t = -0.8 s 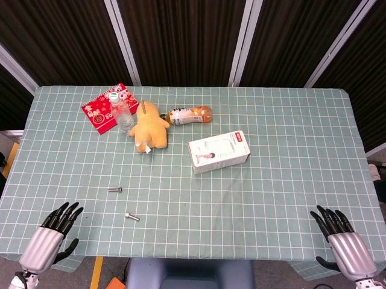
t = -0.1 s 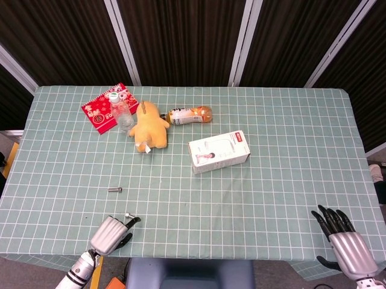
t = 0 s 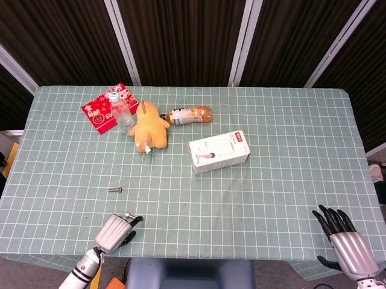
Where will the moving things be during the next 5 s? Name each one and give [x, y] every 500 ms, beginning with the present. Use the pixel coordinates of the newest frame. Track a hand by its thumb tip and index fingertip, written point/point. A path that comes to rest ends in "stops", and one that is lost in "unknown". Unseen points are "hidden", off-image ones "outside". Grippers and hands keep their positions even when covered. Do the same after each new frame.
silver metal bolt: [132, 217] hidden hidden [127, 214] stops
left robot hand: [134, 232]/[143, 219] [137, 226]/[142, 215] [139, 221]/[142, 212] [131, 218]/[131, 213] [125, 216]/[125, 211] [125, 217]/[125, 213] [124, 214]/[127, 205] [106, 193]/[107, 183] [110, 192]/[112, 185] stops

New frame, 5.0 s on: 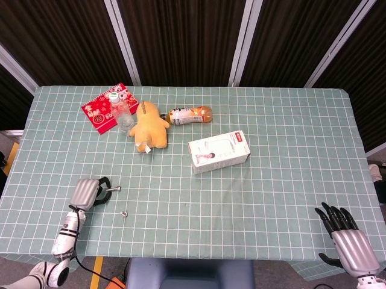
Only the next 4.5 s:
silver metal bolt: [114, 189] [117, 189] [120, 191] [123, 193] [126, 194] [129, 194] [131, 194] [134, 195] stops
left robot hand: [110, 192]/[110, 187] [112, 191]/[112, 187] [115, 193]/[115, 188] [118, 195]/[118, 191] [121, 196]/[121, 192] [124, 196]/[124, 192] [127, 196]/[127, 191] [129, 197]/[130, 192] [130, 197]/[135, 187] [131, 197]/[139, 181]

